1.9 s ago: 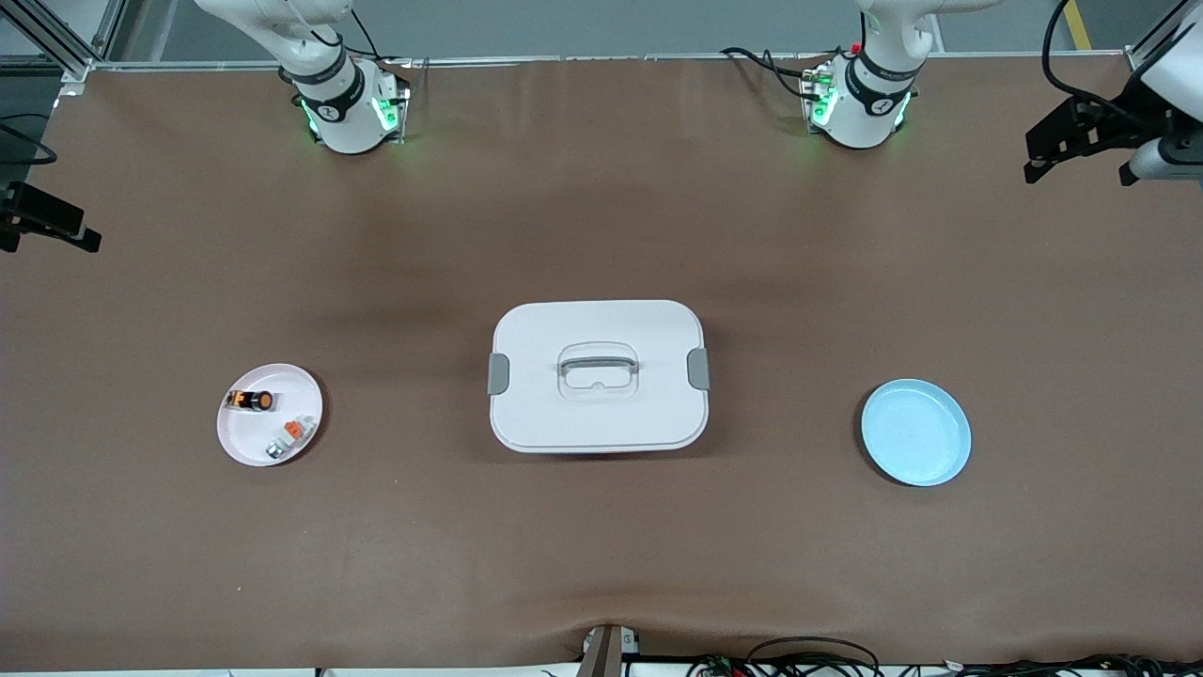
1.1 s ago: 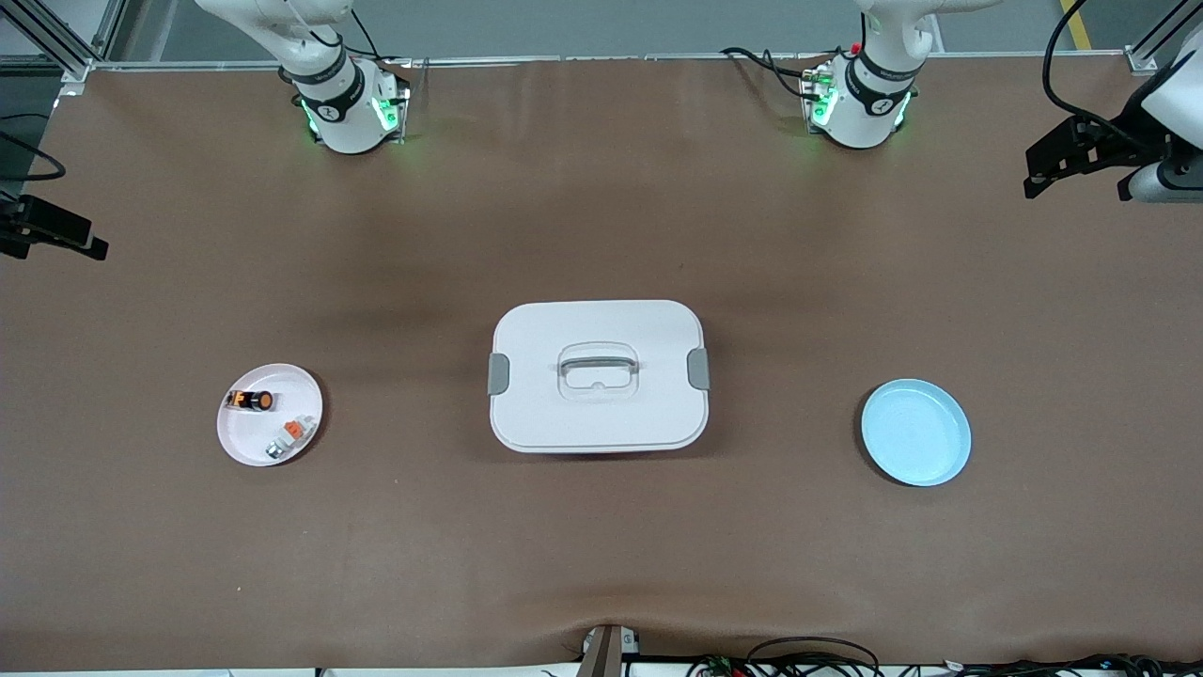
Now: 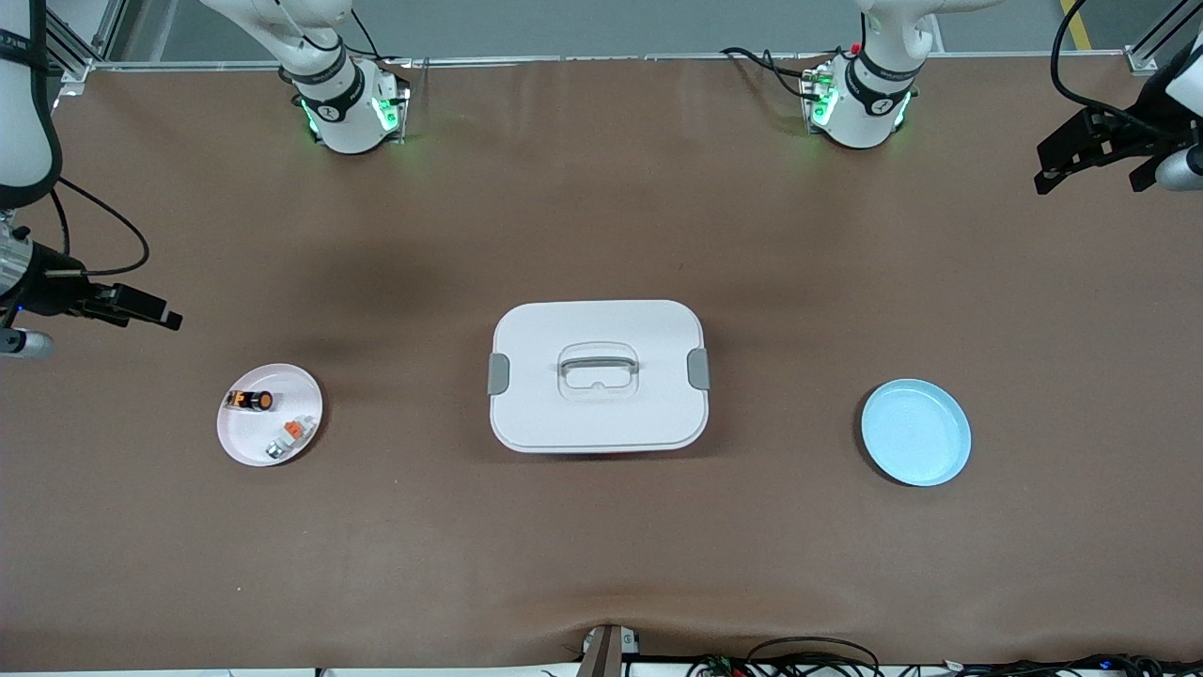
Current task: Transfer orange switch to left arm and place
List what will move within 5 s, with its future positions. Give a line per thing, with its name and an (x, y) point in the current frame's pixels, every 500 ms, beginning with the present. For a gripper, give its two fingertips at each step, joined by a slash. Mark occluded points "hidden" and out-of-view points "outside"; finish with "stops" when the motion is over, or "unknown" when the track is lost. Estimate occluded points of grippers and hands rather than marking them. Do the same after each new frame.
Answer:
robot's right gripper: (130, 322)/(178, 324) (152, 353)/(198, 353) (173, 375)/(218, 373) (186, 387)/(229, 385) (192, 394)/(235, 393) (208, 402)/(247, 403) (212, 404)/(250, 407) (219, 403)/(257, 405) (228, 397)/(266, 400) stops

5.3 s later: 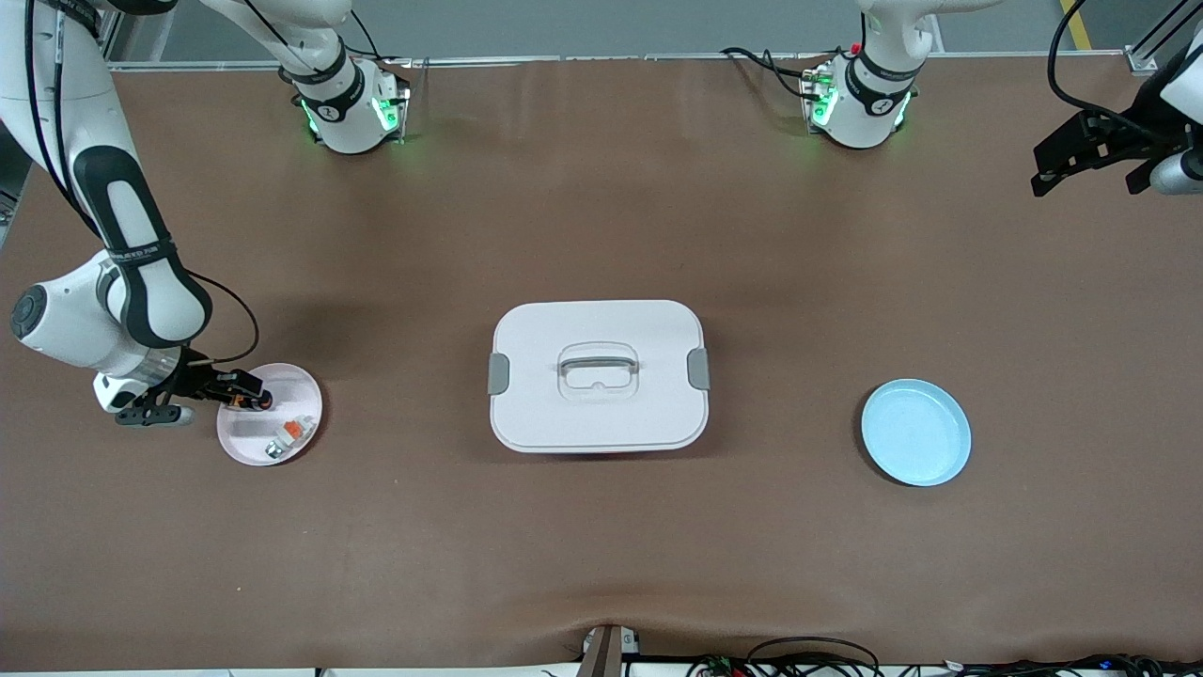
orange and black switch: (250, 401) (256, 389) (264, 372) (300, 355) (379, 330) (452, 306) (511, 294) (567, 286) (610, 281) (616, 286) (622, 290)
robot's left gripper: (1038, 190)/(1125, 187) (1038, 190)/(1125, 187) (1038, 190)/(1125, 187) (1038, 190)/(1125, 187) (1038, 190)/(1125, 187) (1042, 190)/(1129, 187) (1042, 191)/(1129, 188) (1000, 202)/(1082, 205) (893, 191)/(959, 209) (810, 219)/(865, 244) (717, 291)/(769, 313)
robot's right gripper: (234, 399)/(264, 397) (240, 391)/(268, 387) (239, 369)/(265, 368) (283, 346)/(309, 357) (369, 317)/(397, 342) (447, 284)/(469, 321) (524, 263)/(540, 307) (573, 250)/(584, 297) (612, 264)/(620, 310) (622, 266)/(629, 312) (625, 271)/(628, 318)

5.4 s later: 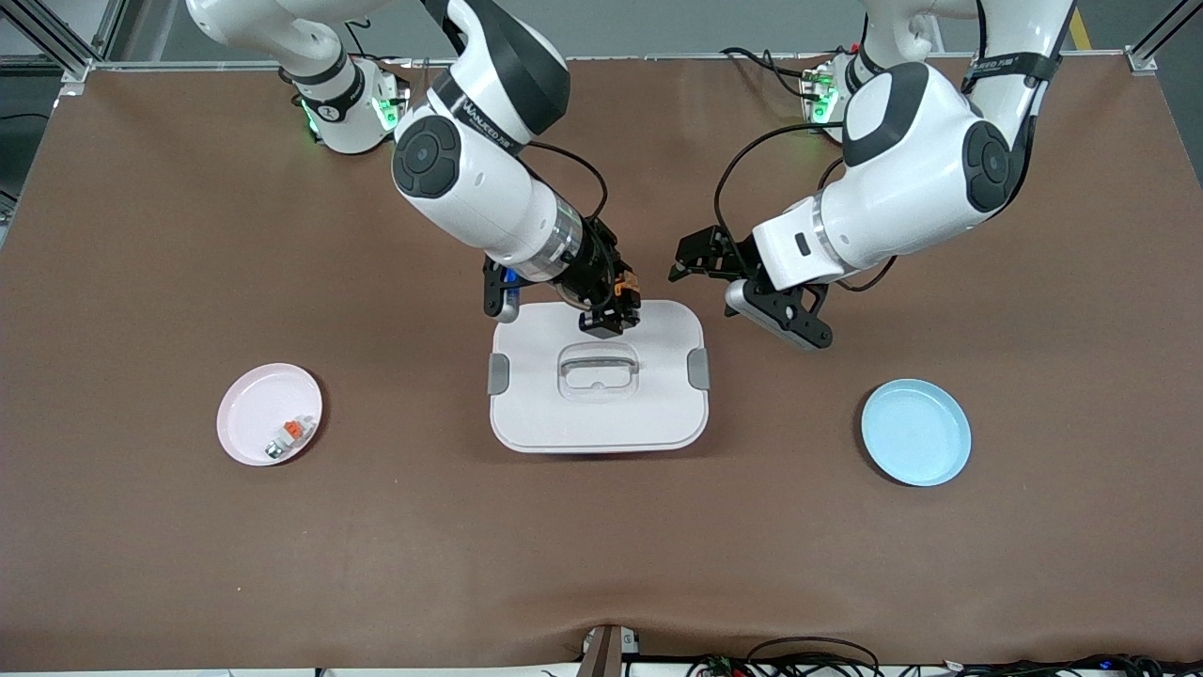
orange and black switch: (626, 293) (632, 297) (638, 300) (644, 302) (647, 303) (647, 303) (665, 308) (796, 334) (912, 364) (922, 386) (928, 408)
robot's left gripper: (674, 275)/(725, 307) (645, 282)/(687, 307) (630, 281)/(670, 300) (626, 288)/(658, 300) (628, 290)/(649, 298) (628, 288)/(649, 295) (646, 291)/(666, 298) (776, 321)/(797, 323) (893, 355)/(916, 355) (953, 391)/(974, 388) (911, 414)/(931, 411)
robot's right gripper: (626, 276)/(629, 323) (629, 276)/(631, 323) (641, 282)/(641, 330) (648, 282)/(648, 330) (648, 283)/(648, 331) (648, 279)/(648, 333) (644, 275)/(647, 338) (580, 293)/(615, 339) (469, 317)/(530, 334) (332, 343)/(402, 340) (178, 355)/(254, 347)

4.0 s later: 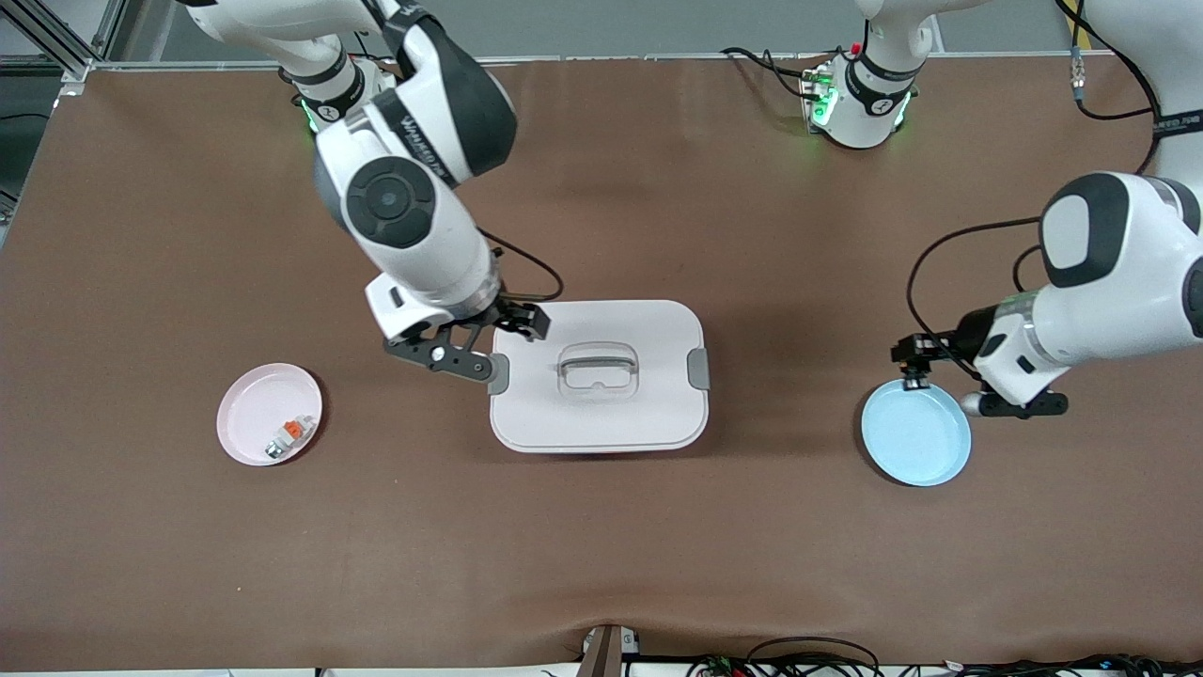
orange and black switch: (915, 365) (922, 387) (929, 409) (930, 422) stops
robot's left gripper: (896, 356)/(918, 356) (952, 392)/(974, 389) (911, 414)/(931, 411) (918, 416)/(940, 413) (924, 429)/(965, 423) (1038, 422)/(1107, 408) (1097, 332)/(1180, 312) (1083, 247)/(1165, 230) (1081, 218)/(1162, 206) (1079, 187)/(1164, 178) (1050, 183)/(1135, 177)
robot's right gripper: (466, 318)/(528, 334) (327, 344)/(398, 340) (175, 354)/(251, 347) (101, 315)/(178, 315) (68, 302)/(145, 305) (71, 306)/(146, 311) (58, 292)/(131, 304) (36, 285)/(113, 297) (30, 284)/(107, 297) (29, 276)/(105, 287) (22, 278)/(101, 283)

